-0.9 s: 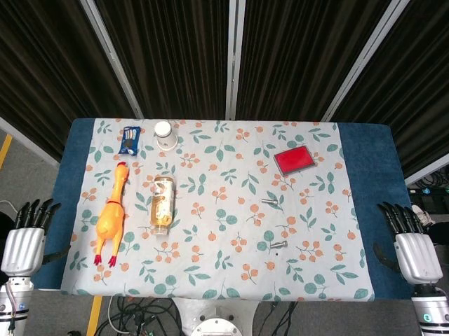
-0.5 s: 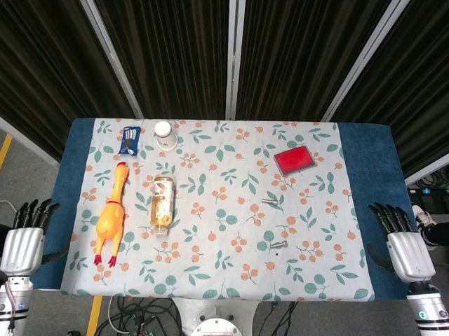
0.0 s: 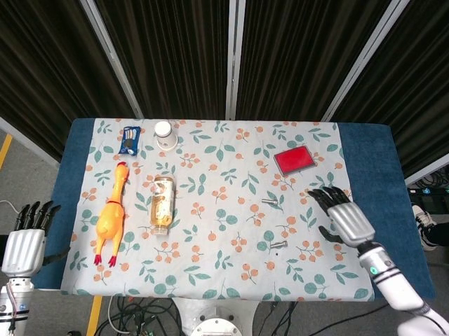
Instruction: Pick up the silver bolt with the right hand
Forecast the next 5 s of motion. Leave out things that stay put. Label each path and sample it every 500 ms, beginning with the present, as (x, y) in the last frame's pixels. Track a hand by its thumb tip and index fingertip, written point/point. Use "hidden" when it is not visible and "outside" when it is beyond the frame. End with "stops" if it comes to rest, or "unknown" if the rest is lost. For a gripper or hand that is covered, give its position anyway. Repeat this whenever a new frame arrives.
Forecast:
left robot hand: (70, 248)/(60, 205) (68, 249)/(59, 206) (67, 249)/(58, 207) (66, 249)/(56, 207) (66, 250)/(55, 208) (65, 251)/(53, 209) (65, 251)/(53, 209) (65, 250)/(54, 209) (65, 251)/(55, 208) (64, 252)/(52, 209) (62, 255)/(51, 212)
right robot hand: (320, 227)/(308, 192) (277, 208)/(267, 189) (267, 204)/(260, 193) (267, 206)/(263, 200) (266, 207)/(263, 203) (265, 206)/(262, 203) (268, 205)/(266, 201) (271, 205)/(267, 199) (271, 204)/(264, 193) (270, 236)/(257, 223) (271, 244)/(263, 240)

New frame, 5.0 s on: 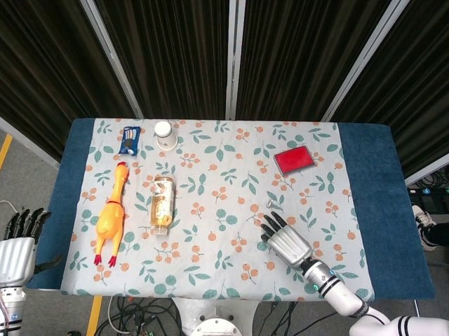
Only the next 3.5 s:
right robot hand: (271, 244)/(263, 240) (271, 245)/(265, 241) (271, 245)/(265, 241) (269, 248)/(265, 244) (257, 250)/(253, 246) (255, 247)/(251, 244) stops

